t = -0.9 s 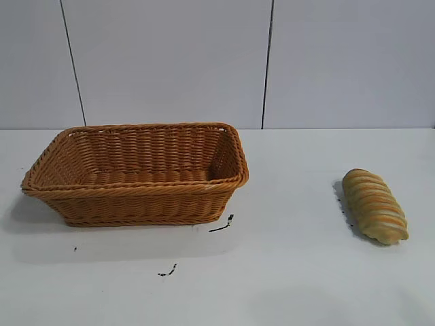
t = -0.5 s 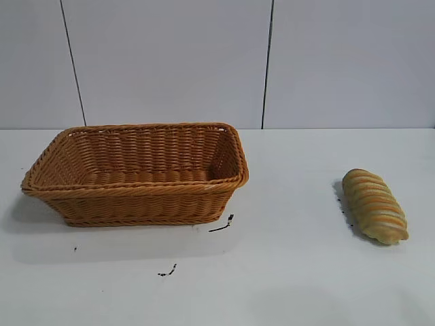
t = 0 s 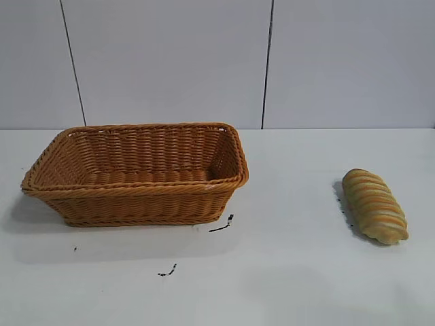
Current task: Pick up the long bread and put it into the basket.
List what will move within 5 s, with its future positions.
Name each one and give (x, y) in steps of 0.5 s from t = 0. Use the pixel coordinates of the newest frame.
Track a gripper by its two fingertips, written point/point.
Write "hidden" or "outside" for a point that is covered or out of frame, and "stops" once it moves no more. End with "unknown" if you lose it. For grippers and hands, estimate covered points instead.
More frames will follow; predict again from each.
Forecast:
long ridged bread: (374, 206) (374, 206) (374, 206) (374, 206) (375, 206) (375, 204) (358, 155) (341, 106) (297, 72) (190, 95) (149, 127)
robot's right gripper: outside outside (395, 129)/outside (357, 164)/(397, 165) (347, 196)/(385, 197) (350, 203)/(379, 204) (368, 173)/(377, 173) (375, 101)/(383, 101) (279, 71)/(286, 70) (157, 85)/(162, 81) (134, 125)/(137, 120)

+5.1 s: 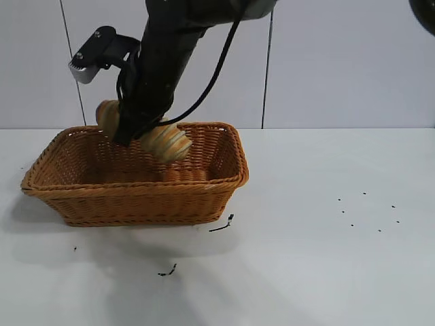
long ridged bread: (143, 132) (135, 151) (127, 172) stops
robot's right gripper: (132, 134)/(135, 129) (125, 157)/(138, 137) (120, 157)/(141, 132) (130, 107)/(165, 97) (241, 86)/(273, 83) (335, 84)/(369, 83) (350, 51)/(387, 51) outside outside stops

